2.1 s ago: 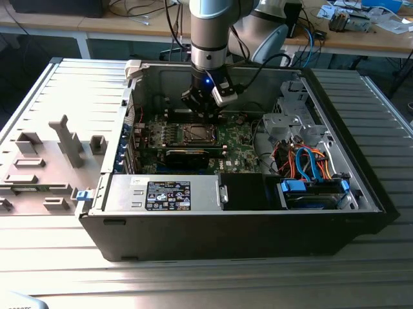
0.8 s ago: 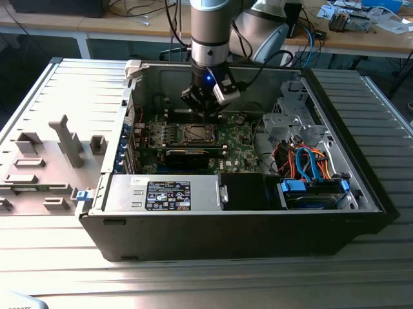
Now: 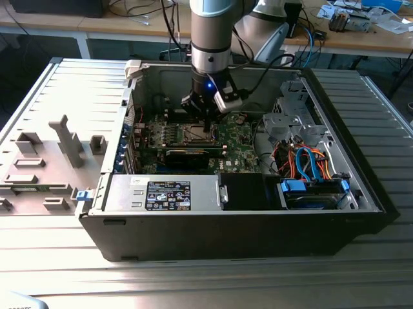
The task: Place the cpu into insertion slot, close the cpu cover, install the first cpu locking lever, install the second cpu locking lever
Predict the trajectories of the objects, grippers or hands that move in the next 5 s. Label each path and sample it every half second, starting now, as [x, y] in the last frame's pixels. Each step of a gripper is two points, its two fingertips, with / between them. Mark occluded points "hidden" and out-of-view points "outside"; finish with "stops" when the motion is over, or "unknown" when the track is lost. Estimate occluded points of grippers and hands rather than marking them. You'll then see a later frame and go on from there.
gripper: [208, 130]/[207, 130] [208, 127]/[208, 127] [209, 122]/[209, 122] [209, 121]/[209, 121] [209, 121]/[209, 121] [209, 122]/[209, 122] [209, 123]/[209, 123] [209, 125]/[209, 124] [209, 126]/[209, 126] stops

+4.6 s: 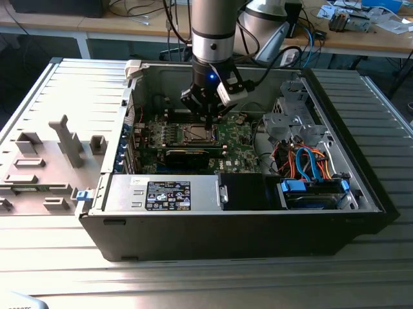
gripper: [209, 128]/[209, 128] [210, 129]/[209, 129] [210, 130]/[209, 130] [210, 131]/[209, 131] [210, 133]/[210, 133] [210, 134]/[210, 134] [210, 135]/[210, 135] [210, 137]/[210, 137] stops

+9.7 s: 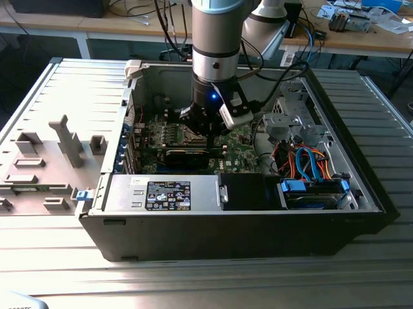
gripper: [211, 146]/[211, 146] [211, 147]/[211, 147] [211, 148]/[211, 148] [211, 149]/[211, 149] [211, 150]/[211, 150] [211, 146]/[211, 146] [211, 139]/[210, 139] [208, 134]/[208, 134] [206, 134]/[205, 134] [203, 136]/[203, 136] [203, 137]/[203, 137]

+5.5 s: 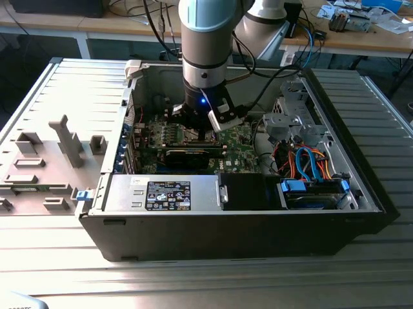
gripper: [203, 138]/[202, 138] [202, 138]/[202, 138] [202, 138]/[202, 138] [202, 139]/[202, 139] [202, 138]/[202, 138] [199, 137]/[199, 137] [195, 136]/[195, 136] [193, 138]/[193, 138] [189, 138]/[189, 138] [186, 140]/[185, 140] [184, 141]/[184, 141]

